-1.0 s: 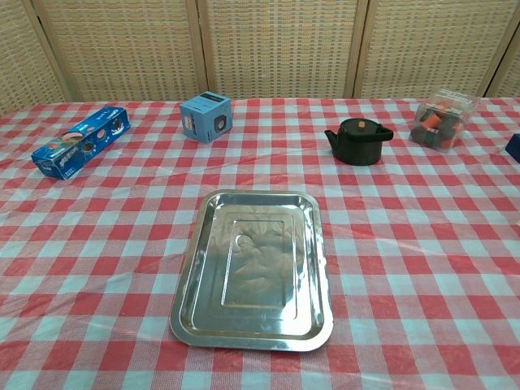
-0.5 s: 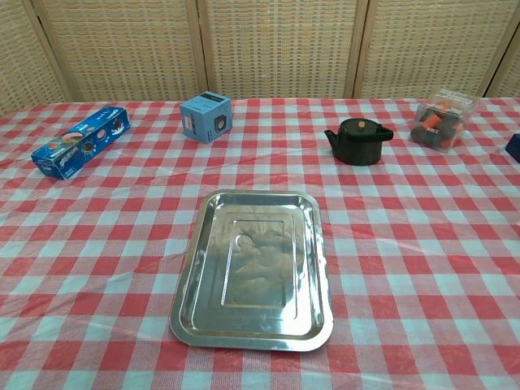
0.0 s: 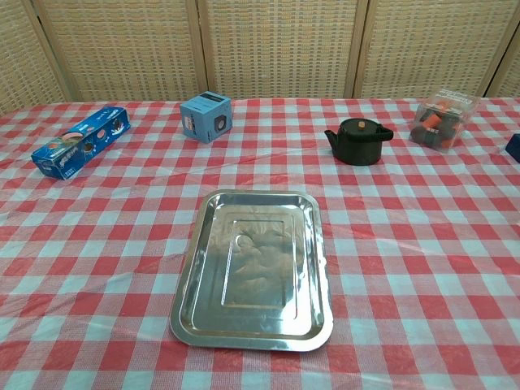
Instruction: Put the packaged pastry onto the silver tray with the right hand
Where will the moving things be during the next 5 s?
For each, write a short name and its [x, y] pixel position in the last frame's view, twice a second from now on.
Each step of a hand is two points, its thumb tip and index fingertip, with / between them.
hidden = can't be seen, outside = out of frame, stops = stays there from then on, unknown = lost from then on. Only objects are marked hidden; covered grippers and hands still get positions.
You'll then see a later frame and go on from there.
packaged pastry in clear wrapper: hidden hidden hidden hidden hidden hidden [518, 221] [513, 192] [468, 158] [368, 158] [297, 170]
right robot hand: outside outside outside outside outside outside outside outside [461, 147]/[457, 113] [375, 153]/[368, 118] [303, 167]/[297, 130]

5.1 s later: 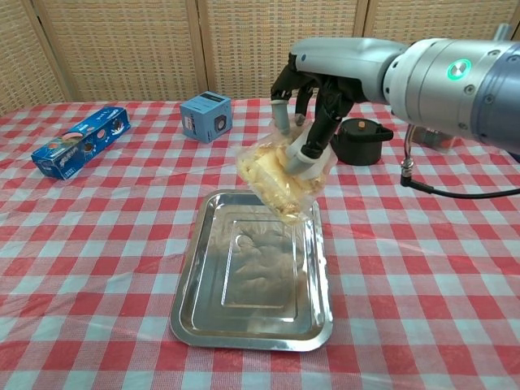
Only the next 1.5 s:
packaged pastry in clear wrapper: [284, 173] [262, 210] [258, 257] [258, 257]
right robot hand: [290, 170]/[284, 132] [278, 175]/[265, 134] [315, 167]/[287, 113] [357, 150]/[323, 83]

